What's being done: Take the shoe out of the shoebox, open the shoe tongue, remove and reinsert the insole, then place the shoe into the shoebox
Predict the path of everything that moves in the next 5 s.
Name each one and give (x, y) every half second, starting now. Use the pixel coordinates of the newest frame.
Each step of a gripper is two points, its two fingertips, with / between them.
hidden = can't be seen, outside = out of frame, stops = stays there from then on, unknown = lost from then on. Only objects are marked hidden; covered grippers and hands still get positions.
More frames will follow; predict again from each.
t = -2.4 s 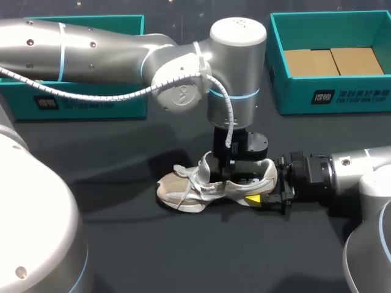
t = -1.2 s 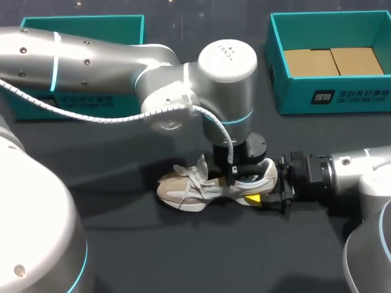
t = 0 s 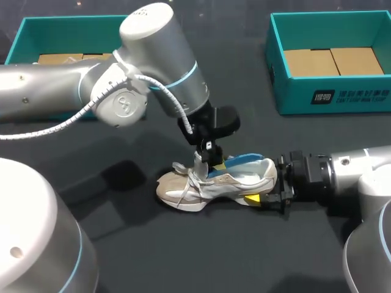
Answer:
blue and black insole: (220, 173) (235, 168) (236, 167) (236, 167) (236, 168) (237, 166) (243, 157) (254, 143) (256, 133) (244, 129) (232, 125)
robot's left gripper: (222, 168)/(222, 169) (245, 165)/(245, 166) (248, 157)/(251, 170) (247, 159)/(250, 174) (251, 161)/(256, 175) (257, 163)/(258, 164) (273, 151)/(273, 153) (268, 144)/(268, 146) (290, 118)/(291, 120) (271, 112)/(271, 113) (249, 102)/(249, 103)

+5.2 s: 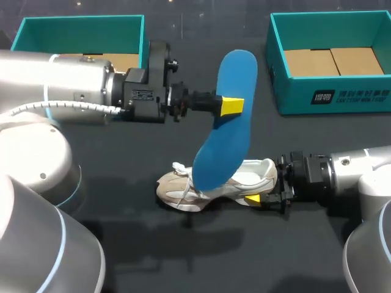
blue and black insole: (227, 123) (208, 120) (193, 128) (191, 129) stops
robot's left gripper: (241, 104)/(242, 105) (219, 102)/(219, 103) (205, 109)/(205, 110) (204, 112)/(204, 113) stops
robot's right gripper: (246, 199)/(245, 174) (246, 199)/(245, 174) (246, 199)/(245, 174) (246, 199)/(245, 174) (247, 200)/(247, 172) (261, 200)/(261, 175) (272, 186)/(273, 164) (262, 178)/(268, 157) (253, 178)/(260, 156) (252, 180)/(257, 156) (250, 176)/(254, 151)

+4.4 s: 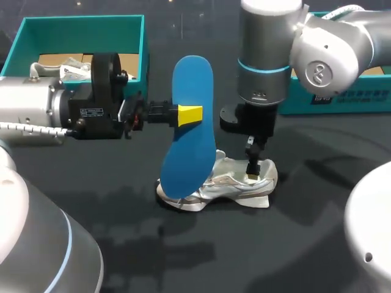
white and beige sneaker: (217, 185) (217, 185) (217, 185) (217, 185) (217, 184) (216, 181) (215, 178) (219, 167) (225, 161) (231, 158) (232, 166)
robot's right gripper: (253, 180)/(258, 156) (250, 178)/(254, 153) (250, 173)/(251, 147) (245, 173)/(245, 148) (238, 175)/(239, 154) (237, 171)/(237, 166) (236, 169)/(236, 168) (240, 163)/(241, 162) (244, 163)/(246, 162) (244, 163)/(246, 163) (243, 173)/(245, 172)

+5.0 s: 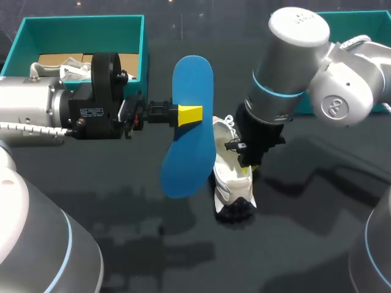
blue and black insole: (189, 129) (189, 129) (189, 129) (189, 129) (190, 127) (194, 115) (200, 104) (204, 95) (207, 101) (213, 102) (218, 102)
robot's left gripper: (202, 111)/(202, 113) (202, 111)/(202, 113) (202, 111)/(202, 113) (202, 111)/(202, 113) (202, 111)/(202, 113) (203, 108)/(203, 109) (207, 103)/(207, 105) (212, 99)/(212, 102) (217, 107)/(218, 109) (222, 110)/(222, 112) (228, 113)/(228, 114)
robot's right gripper: (243, 173)/(245, 172) (244, 180)/(246, 179) (243, 185)/(247, 185) (231, 171)/(257, 172) (238, 165)/(267, 167) (250, 144)/(274, 150) (250, 129)/(272, 138) (256, 117)/(272, 128) (259, 100)/(272, 119) (259, 93)/(269, 111) (260, 89)/(266, 109)

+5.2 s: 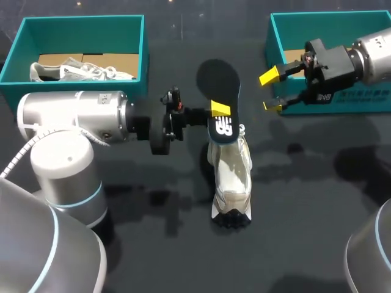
blue and black insole: (220, 101) (233, 103) (236, 104) (238, 105) (240, 105) (239, 102) (243, 106) (243, 109) (242, 113) (239, 114) (235, 113)
robot's left gripper: (230, 114)/(230, 115) (245, 116)/(245, 117) (250, 116)/(250, 117) (252, 118)/(252, 120) (253, 119)/(253, 120) (251, 113)/(250, 120) (222, 83)/(215, 111) (213, 79)/(205, 106) (216, 72)/(198, 93) (221, 60)/(198, 82) (237, 41)/(206, 62)
robot's right gripper: (260, 83)/(263, 105) (245, 86)/(248, 109) (241, 96)/(242, 107) (242, 98)/(242, 105) (240, 100)/(240, 103) (239, 101)/(239, 102) (244, 107)/(244, 108) (244, 107)/(244, 108) (242, 115)/(242, 116) (237, 112)/(237, 113) (235, 112)/(235, 113)

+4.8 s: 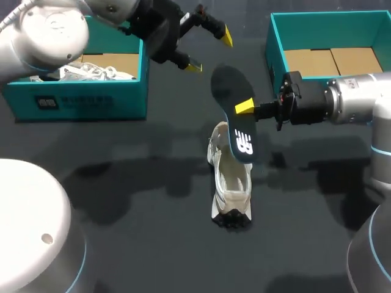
robot's left gripper: (230, 44)/(203, 66) (245, 42)/(209, 58) (256, 47)/(217, 56) (255, 50)/(216, 53) (258, 45)/(218, 49) (244, 41)/(204, 55) (224, 41)/(190, 63) (216, 41)/(189, 69) (193, 46)/(177, 78) (192, 61)/(184, 93) (203, 78)/(197, 107)

